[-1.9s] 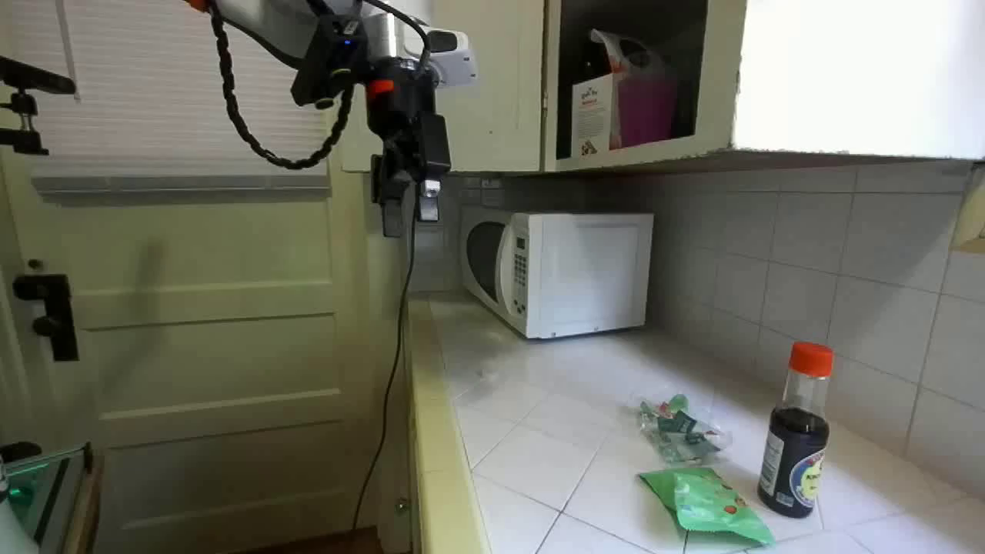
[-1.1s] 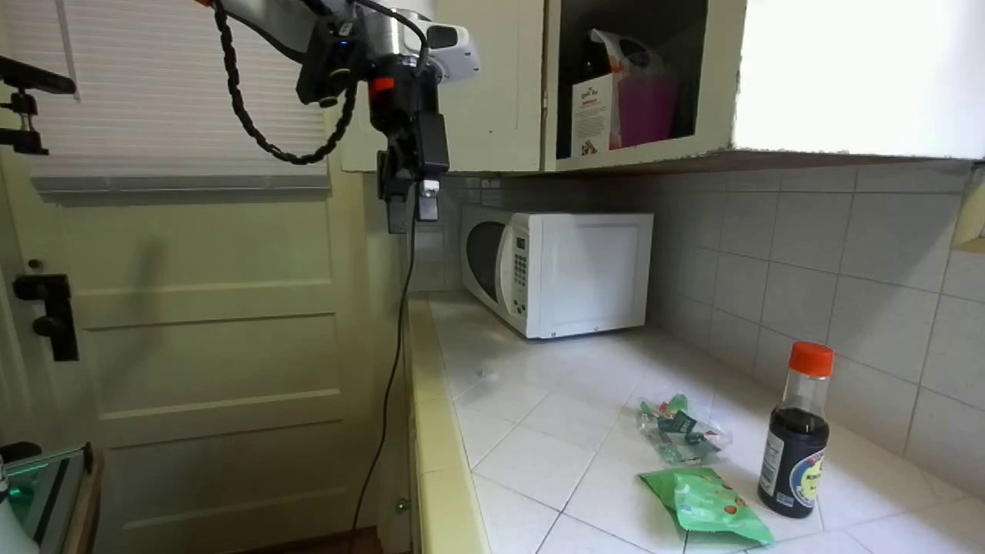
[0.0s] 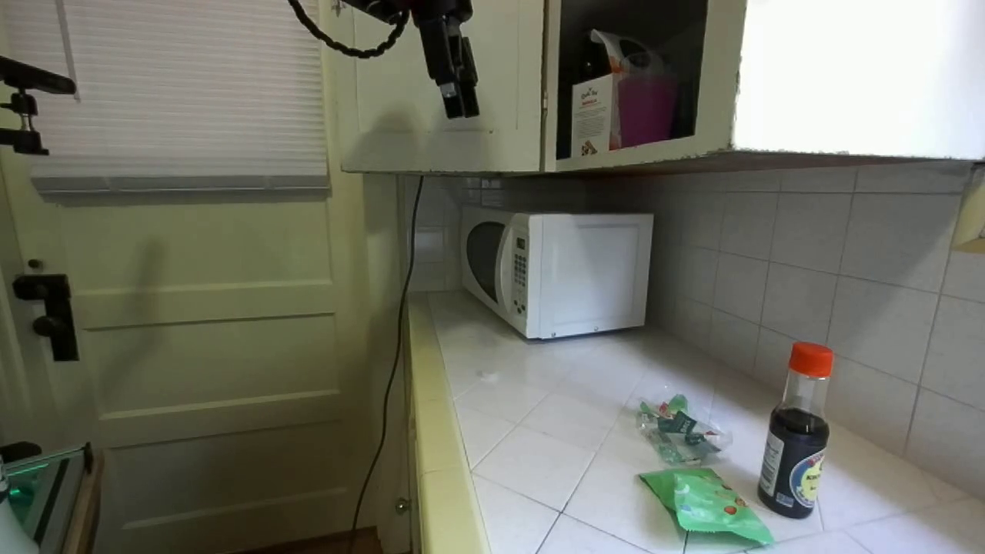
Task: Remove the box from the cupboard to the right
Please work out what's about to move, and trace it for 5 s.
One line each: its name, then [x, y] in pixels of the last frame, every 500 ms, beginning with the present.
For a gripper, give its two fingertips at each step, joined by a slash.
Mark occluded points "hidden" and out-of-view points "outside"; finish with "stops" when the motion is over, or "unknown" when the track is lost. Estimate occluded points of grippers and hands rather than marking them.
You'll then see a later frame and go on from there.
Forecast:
gripper: [459, 117]/[473, 117] [472, 95]/[499, 88] [505, 88]/[536, 68] [554, 81]/[582, 44] [548, 87]/[575, 47] [558, 91]/[587, 50] [574, 98]/[601, 59] [580, 105]/[608, 68] [574, 114]/[603, 83] [576, 114]/[604, 85] [592, 100]/[604, 88]

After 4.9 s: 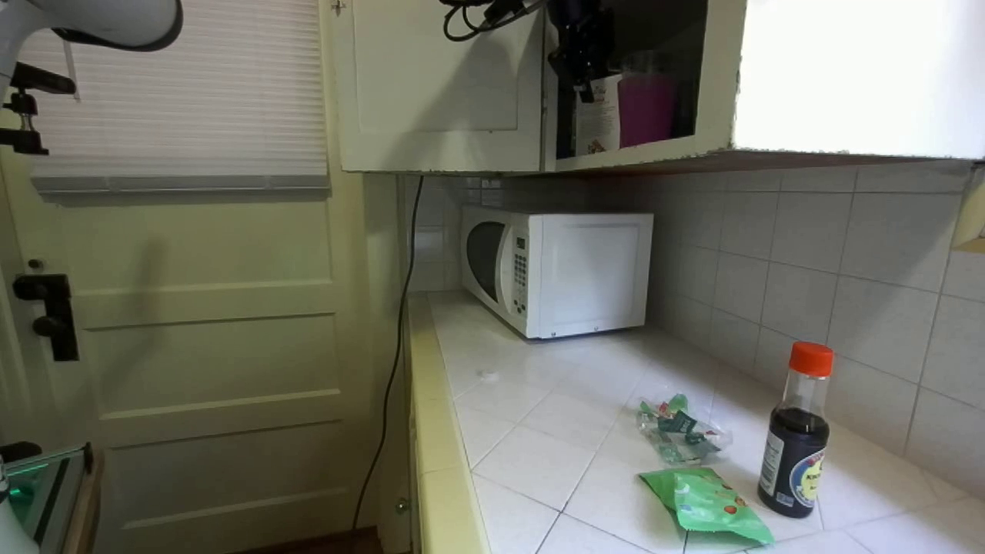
white and orange box: [617, 106] [615, 106] [610, 106] [598, 106] [593, 104] [583, 98] [567, 97] [530, 89] [489, 101] [472, 130] [493, 185]
gripper: [590, 102]/[604, 87] [596, 91]/[598, 88] [590, 90]/[591, 89] [578, 89]/[579, 88] [571, 82]/[572, 82] [564, 67]/[565, 66] [545, 65]/[546, 64] [505, 48]/[506, 48] [446, 51]/[447, 50] [428, 91]/[430, 91] [449, 155]/[451, 154]

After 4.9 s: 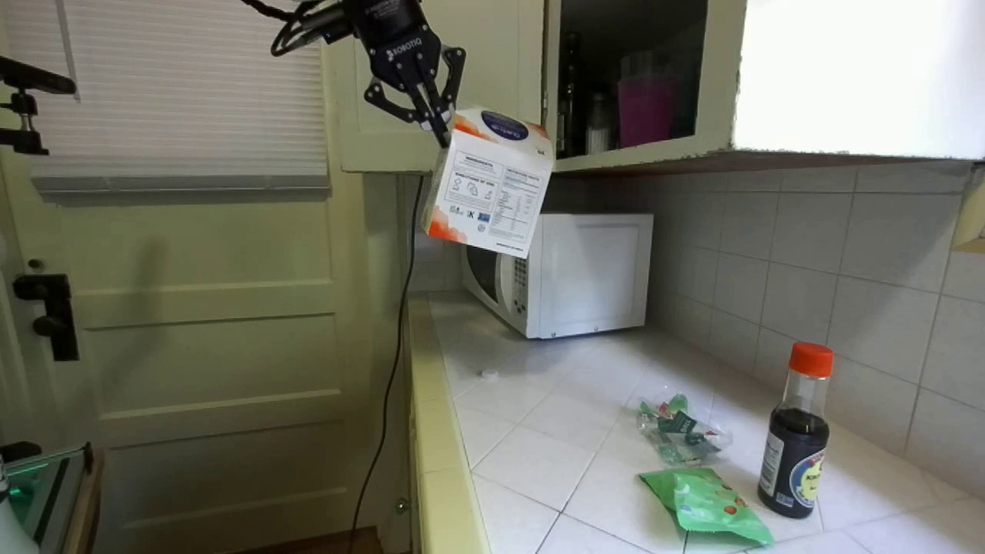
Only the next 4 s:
white and orange box: [489, 180] [512, 219] [529, 268] [549, 304] [580, 314] [597, 313] [597, 323] [598, 328] [597, 332]
gripper: [446, 147]/[448, 147] [465, 191]/[467, 190] [484, 245]/[486, 244] [504, 282]/[505, 281] [542, 285]/[544, 285] [566, 285]/[567, 284] [561, 300]/[563, 299] [533, 307]/[554, 296] [440, 263]/[495, 248]

